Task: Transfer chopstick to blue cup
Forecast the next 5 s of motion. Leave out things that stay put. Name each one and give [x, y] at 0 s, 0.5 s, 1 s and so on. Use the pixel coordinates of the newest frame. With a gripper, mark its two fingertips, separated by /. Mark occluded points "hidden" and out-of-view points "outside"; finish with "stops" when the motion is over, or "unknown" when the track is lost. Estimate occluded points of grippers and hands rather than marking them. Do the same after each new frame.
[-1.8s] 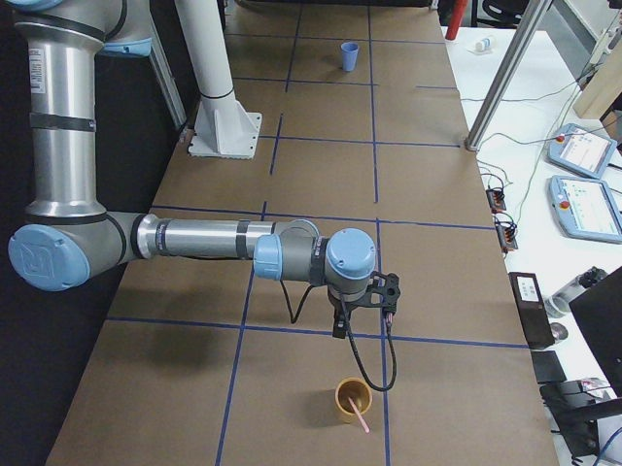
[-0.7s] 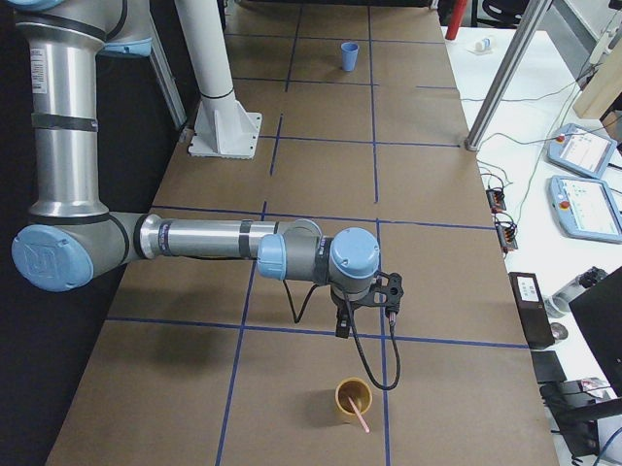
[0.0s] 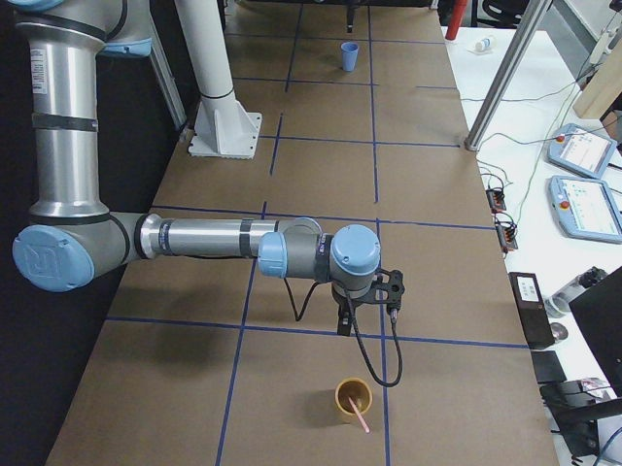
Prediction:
blue cup: [349, 56] [349, 56] [349, 56] [355, 55] [361, 53] [363, 60] [351, 98] [347, 118] [346, 121] stops
robot's left gripper: [349, 31]/[348, 38] [349, 41]/[349, 49] [349, 48]/[348, 56] [348, 54]/[347, 57] [351, 52]/[351, 53] [362, 55]/[362, 55] [348, 95]/[348, 95] [345, 116]/[345, 117] [344, 116]/[344, 121] [356, 97]/[359, 106] [369, 63]/[372, 73]
robot's right gripper: [350, 291]/[345, 326] [350, 290]/[345, 326] [350, 290]/[345, 326] [350, 290]/[345, 325] [351, 288]/[346, 323] [355, 282]/[349, 317] [355, 283]/[350, 318] [357, 280]/[351, 315] [357, 279]/[352, 314] [357, 280]/[353, 316] [353, 305]/[351, 343]

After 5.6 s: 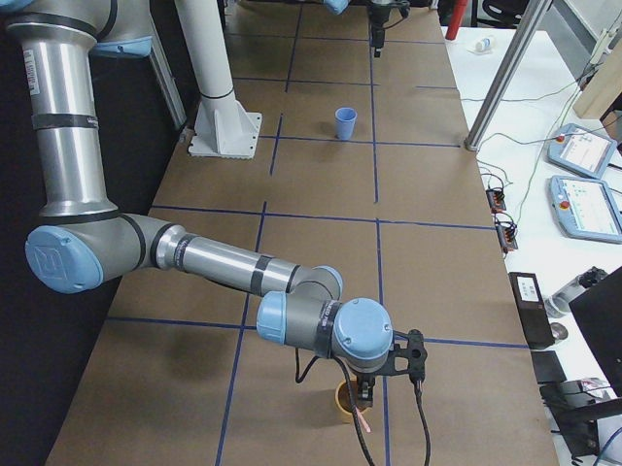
pink chopstick: [359, 415] [359, 415] hidden hidden hidden hidden [367, 395] [373, 387] [385, 372] [395, 344] [399, 278]
robot's right gripper: [367, 347]/[366, 390] [356, 366]/[350, 408] [362, 388]/[355, 431] [377, 409]/[367, 449] [380, 410]/[373, 439] [382, 402]/[375, 428] [391, 397]/[388, 411] [406, 387]/[405, 392] [420, 365]/[420, 369] [435, 346]/[435, 350] [443, 279]/[443, 283]

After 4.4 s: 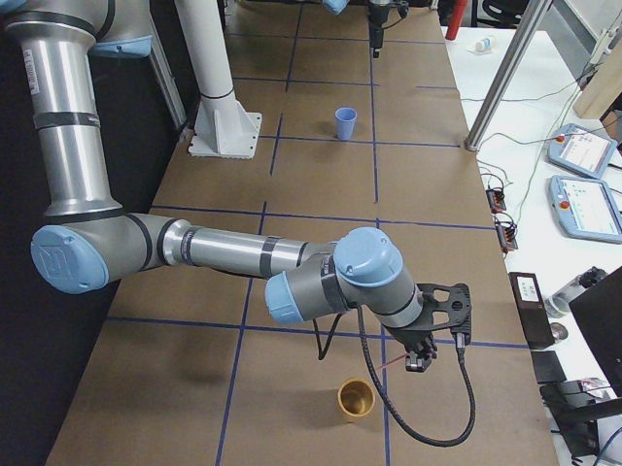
pink chopstick: [394, 361] [398, 296] [399, 225] [391, 149] [383, 103] [375, 97] [366, 91] [360, 92] [356, 100] [357, 107] [359, 110]
robot's left gripper: [371, 54]/[374, 63] [367, 51]/[370, 61] [372, 31]/[371, 41] [376, 9]/[372, 20] outside/[370, 9] outside/[369, 6] stops
robot's right gripper: [433, 350]/[433, 355] [441, 308]/[441, 313] [442, 203]/[442, 206] [426, 130]/[425, 132] [409, 82]/[409, 84] [393, 66]/[393, 68] [385, 62]/[386, 64] [373, 66]/[373, 68] [366, 74]/[366, 75] [365, 69]/[365, 78] [366, 71]/[366, 85]

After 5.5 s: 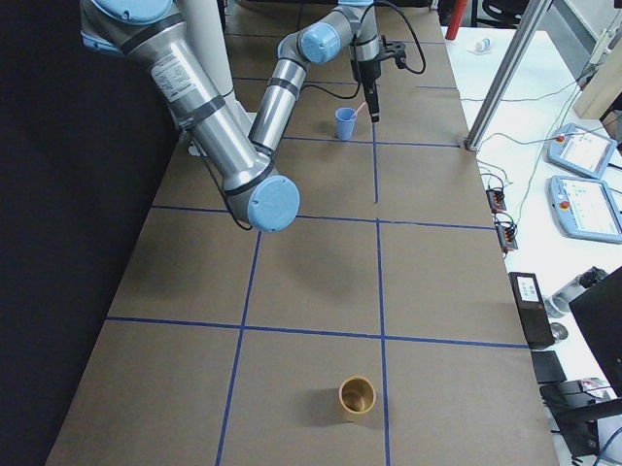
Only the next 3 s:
robot's left gripper: outside/[364, 7] outside/[359, 4] outside/[355, 3] outside/[349, 6] [350, 0]/[348, 9] outside/[345, 4] outside/[345, 4]
robot's right gripper: [372, 107]/[376, 124] [370, 179]/[378, 203] [357, 260]/[364, 290] [351, 270]/[354, 303] [348, 274]/[345, 308] [341, 281]/[336, 315] [340, 287]/[335, 321]

